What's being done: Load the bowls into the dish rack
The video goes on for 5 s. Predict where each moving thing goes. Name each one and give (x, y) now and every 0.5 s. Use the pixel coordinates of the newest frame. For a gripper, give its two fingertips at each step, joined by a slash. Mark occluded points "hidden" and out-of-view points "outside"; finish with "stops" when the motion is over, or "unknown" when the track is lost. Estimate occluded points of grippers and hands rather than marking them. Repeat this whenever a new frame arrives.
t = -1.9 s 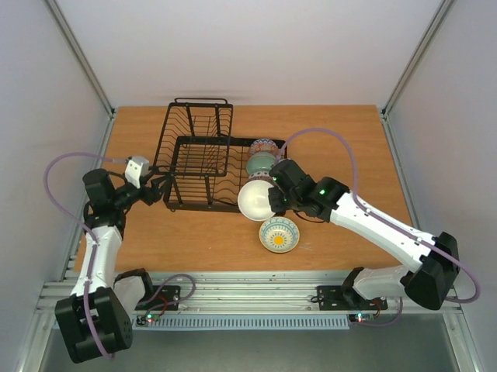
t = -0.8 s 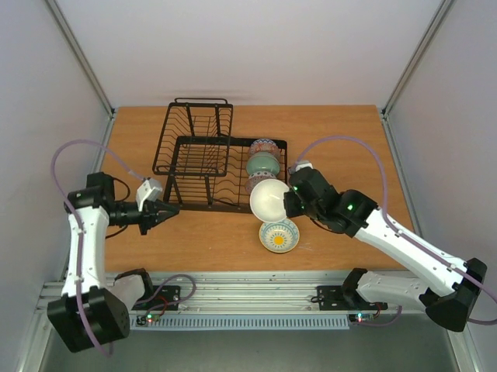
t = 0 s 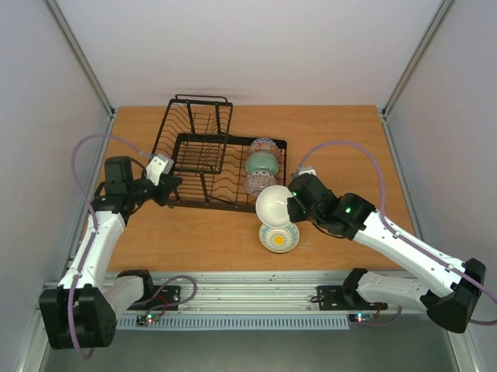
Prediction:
white bowl: (275, 206) (273, 210) (263, 216) (236, 218) (204, 202) (198, 206) (192, 210) (191, 211) (192, 212) stops
robot's left gripper: (180, 177)/(180, 177) (169, 161)/(169, 161) (163, 166)/(163, 166) (176, 196)/(184, 203) (178, 197)/(185, 203) (179, 198)/(185, 203) (180, 196)/(187, 201) (183, 200)/(183, 200) (186, 202)/(186, 203) stops
robot's right gripper: (286, 201)/(287, 201) (285, 205)/(285, 204) (275, 210)/(275, 210) (247, 210)/(247, 210) (214, 191)/(214, 191) (205, 192)/(206, 191) (200, 197)/(201, 196) (191, 190)/(192, 188) (205, 212)/(218, 190) (196, 228)/(208, 208) (196, 231)/(206, 214)

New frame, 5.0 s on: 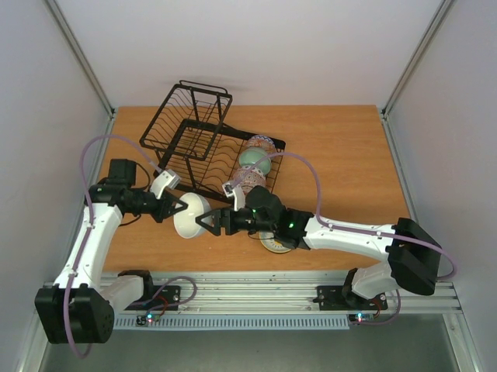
white bowl: (191, 215) (193, 217) (203, 215) (221, 184) (225, 179) (218, 175) (212, 175) (210, 175) stops
robot's left gripper: (187, 204)/(187, 204) (185, 203)/(186, 204) (183, 197)/(193, 208) (174, 192)/(190, 205) stops
robot's right gripper: (196, 231)/(205, 215) (196, 231)/(205, 217) (207, 231)/(218, 214) (214, 195)/(226, 174) (219, 196)/(226, 174) (216, 190)/(217, 169) (213, 174)/(213, 174) (218, 176)/(218, 170) (228, 180)/(231, 158) (219, 183)/(218, 158) (214, 178)/(212, 155)

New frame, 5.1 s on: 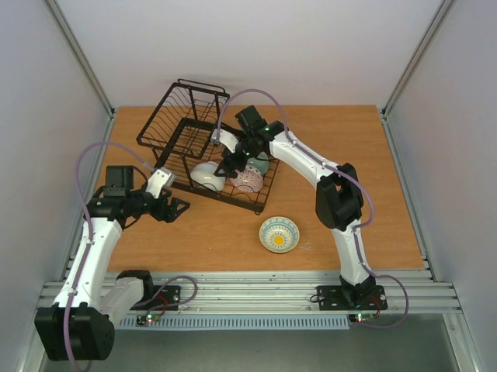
white bowl: (207, 176) (206, 176) (206, 176) (206, 176) (206, 176) (207, 176) (210, 176) (212, 172) (209, 169) (203, 164) (202, 152)
robot's right gripper: (214, 176)/(212, 153) (216, 187)/(213, 165) (214, 182)/(211, 160) (212, 184)/(208, 162) (209, 182)/(205, 164) (210, 183)/(206, 165) (215, 187)/(211, 167) (215, 184)/(214, 163) (211, 183)/(209, 163) (206, 180)/(202, 162) (203, 162)/(199, 145)

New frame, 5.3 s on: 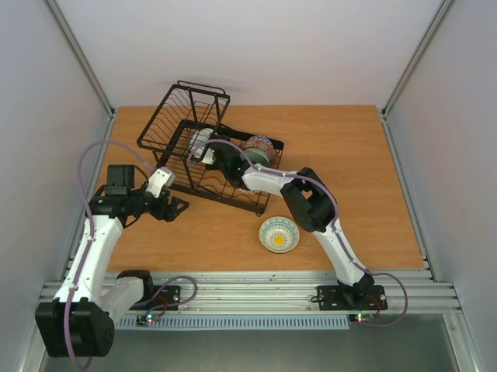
white bowl: (202, 144) (207, 137) (211, 140) (214, 143) stops
robot's right gripper: (206, 152)/(201, 136) (211, 142)/(206, 127) (214, 147)/(208, 132) (215, 154)/(209, 132) (211, 155)/(208, 131) (207, 170)/(202, 147) (199, 173)/(195, 149) (212, 177)/(216, 148) (282, 200)/(294, 190) (291, 228)/(300, 223) (281, 227)/(289, 223)

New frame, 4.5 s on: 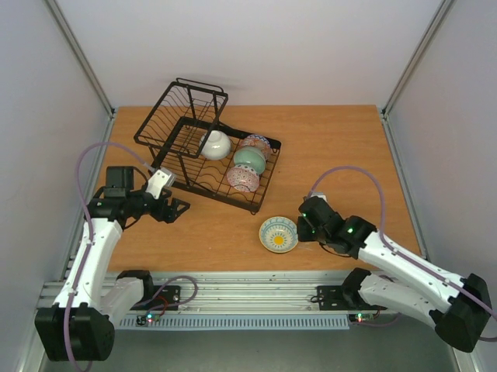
bowl with yellow sun pattern: (279, 235) (279, 235) (279, 235) (278, 234) (277, 232) (281, 229) (276, 213) (257, 197) (247, 183) (241, 185) (241, 183)
robot's right gripper: (291, 227)/(300, 222) (281, 227)/(289, 223) (285, 227)/(292, 223) (287, 231)/(292, 228) (287, 228)/(288, 228) (292, 222)/(292, 222) (286, 202)/(286, 202) (257, 183)/(257, 183) (237, 180)/(237, 180) (228, 184)/(228, 184) (231, 195)/(227, 185)

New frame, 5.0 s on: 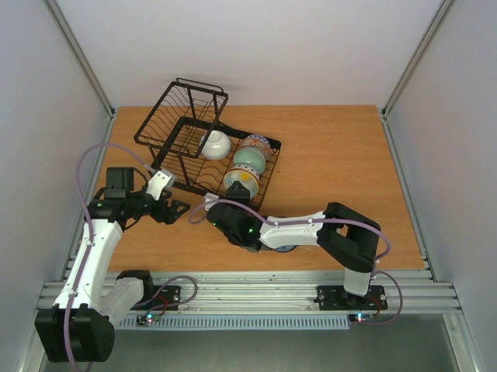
blue floral bowl: (282, 234) (282, 234) (282, 234) (282, 234) (276, 231) (248, 208) (214, 203) (198, 209) (193, 214) (192, 220) (193, 223)
robot's left gripper: (172, 192)/(189, 205) (172, 192)/(189, 205) (172, 192)/(189, 205) (172, 192)/(189, 205) (173, 192)/(190, 206) (180, 199)/(192, 211) (182, 201)/(193, 213) (184, 204)/(190, 210) (182, 206)/(184, 207) (187, 209)/(188, 210) (189, 212)/(189, 213)
robot's right gripper: (232, 195)/(227, 184) (245, 192)/(254, 172) (298, 228)/(314, 219) (290, 240)/(301, 234) (292, 234)/(292, 234) (256, 202)/(257, 202) (217, 195)/(218, 195) (207, 200)/(207, 200) (199, 206)/(200, 204) (205, 227)/(216, 198) (202, 240)/(205, 213)

